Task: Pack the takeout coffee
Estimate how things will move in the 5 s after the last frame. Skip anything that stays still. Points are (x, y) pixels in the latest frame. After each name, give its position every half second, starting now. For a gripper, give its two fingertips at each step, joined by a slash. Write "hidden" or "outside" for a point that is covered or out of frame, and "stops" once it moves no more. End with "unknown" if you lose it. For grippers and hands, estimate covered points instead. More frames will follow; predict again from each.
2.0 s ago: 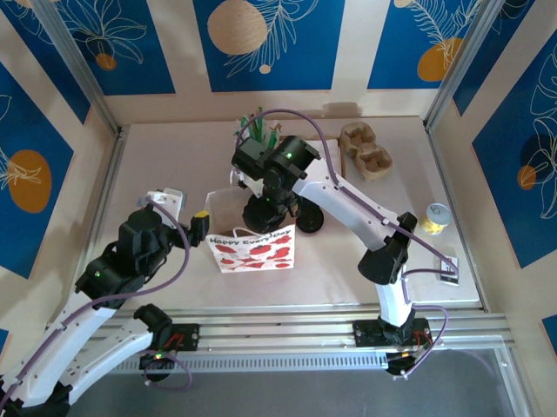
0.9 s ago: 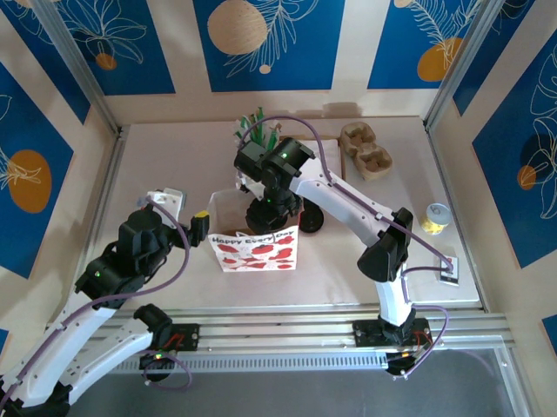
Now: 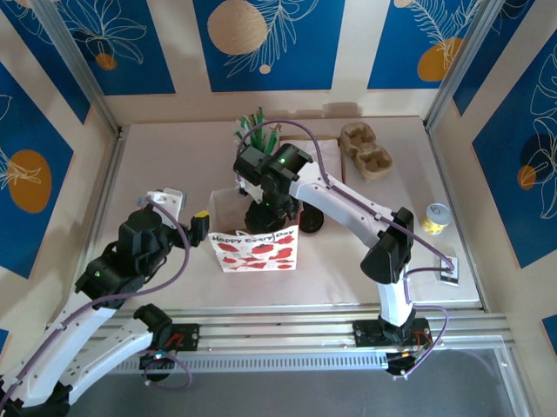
coffee cup with black lid: (264, 224) (265, 225) (268, 229) (269, 232) (270, 234) (274, 235) (276, 235) stops
robot's right gripper: (261, 232)/(280, 215) (262, 231)/(281, 214) (265, 231)/(283, 213) (265, 241)/(281, 222) (266, 244)/(282, 225) (269, 245)/(285, 226) (275, 247)/(291, 229) stops

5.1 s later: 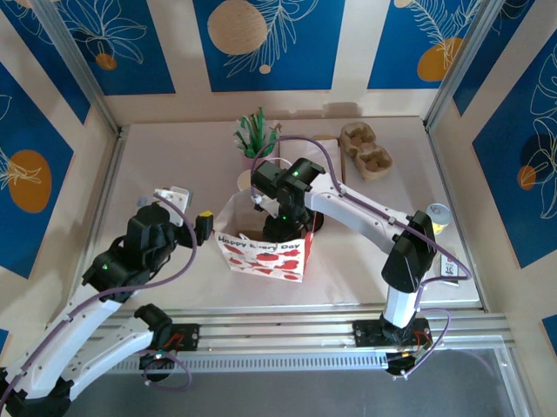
white paper bag with red print: (265, 232) (266, 232) (272, 228) (275, 228) (275, 228) (275, 228) (277, 227) (279, 226) stops
coffee cup with black lid: (280, 235) (282, 235) (285, 235) (286, 235) (286, 235) (288, 235) (289, 235) (291, 235) stops
robot's left gripper: (176, 204)/(207, 212) (176, 204)/(207, 212) (176, 199)/(210, 209) (208, 192)/(238, 208) (223, 188)/(245, 199) (230, 189)/(240, 193) stops
robot's right gripper: (279, 245)/(295, 228) (281, 244)/(298, 227) (284, 244)/(301, 228) (285, 246)/(302, 230) (285, 246)/(302, 230) (285, 245)/(302, 229) (287, 245)/(304, 229) (290, 245)/(307, 229) (293, 246)/(310, 230) stops

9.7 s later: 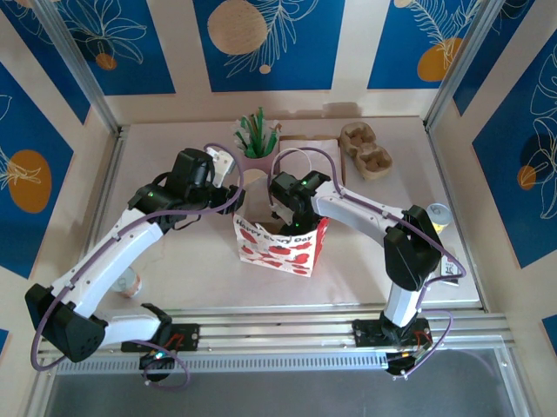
robot's right gripper: (291, 253)/(310, 238) (290, 254)/(310, 237) (288, 255)/(311, 236) (287, 255)/(310, 235) (286, 254)/(310, 234) (285, 252)/(308, 232) (284, 251)/(307, 230) (284, 251)/(307, 229) (283, 247)/(307, 225) (280, 241)/(304, 217) (281, 231)/(306, 206)

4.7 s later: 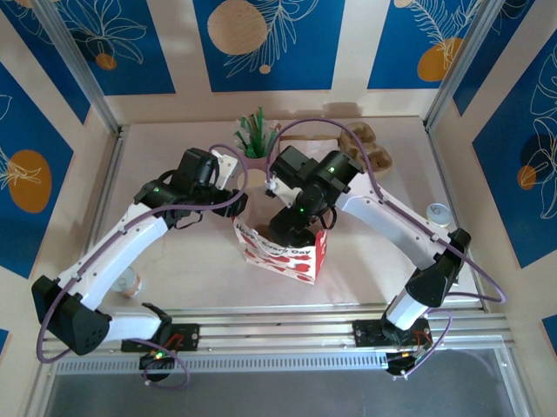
green wrapped straw: (259, 136) (259, 136) (259, 136) (259, 136) (259, 136) (259, 136) (259, 136) (259, 136) (259, 136) (255, 122) (251, 123)
robot's left gripper: (220, 189)/(241, 199) (219, 189)/(241, 199) (219, 187)/(241, 196) (214, 172)/(242, 184) (179, 136)/(213, 142) (214, 113)/(240, 114) (249, 109)/(270, 110) (257, 112)/(271, 112) (258, 108)/(265, 109) (261, 105)/(261, 105) (229, 52)/(229, 52)
robot's right gripper: (281, 238)/(306, 214) (286, 223)/(312, 197) (313, 205)/(340, 179) (325, 219)/(353, 200) (334, 209)/(365, 205) (335, 207)/(363, 207) (339, 212)/(366, 210) (339, 220)/(365, 215) (337, 223)/(362, 218) (337, 226)/(362, 220) (333, 213)/(360, 212)

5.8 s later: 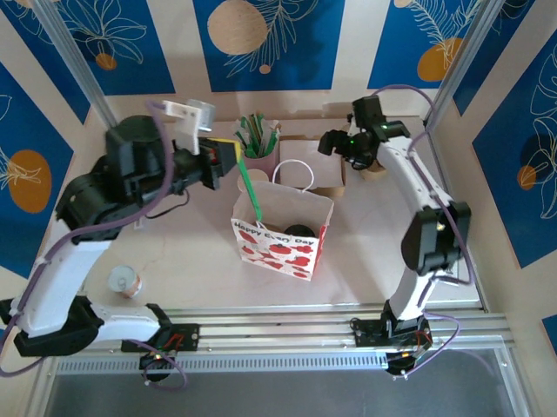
green wrapped straw: (248, 183) (260, 190) (262, 199) (261, 216) (257, 228) hidden hidden hidden hidden hidden hidden
white paper napkin: (311, 163) (311, 163) (311, 163) (311, 163) (311, 163) (311, 163) (311, 161) (323, 139) (315, 150) (282, 199) (278, 203)
robot's left gripper: (238, 146)/(238, 146) (258, 159)/(258, 159) (264, 169)/(264, 169) (259, 182)/(271, 186) (221, 178)/(242, 186) (190, 193)/(212, 201) (184, 198)/(207, 206) (182, 199)/(207, 208) (174, 190)/(206, 200) (173, 199)/(204, 206) (176, 202)/(206, 210)
robot's right gripper: (324, 150)/(349, 158) (316, 159)/(338, 163) (307, 169)/(325, 171) (312, 173)/(324, 174) (320, 173)/(322, 173) (321, 170)/(321, 170) (322, 158)/(322, 158) (342, 123)/(342, 123) (345, 156)/(345, 156) (301, 214)/(301, 214) (296, 213)/(296, 213)

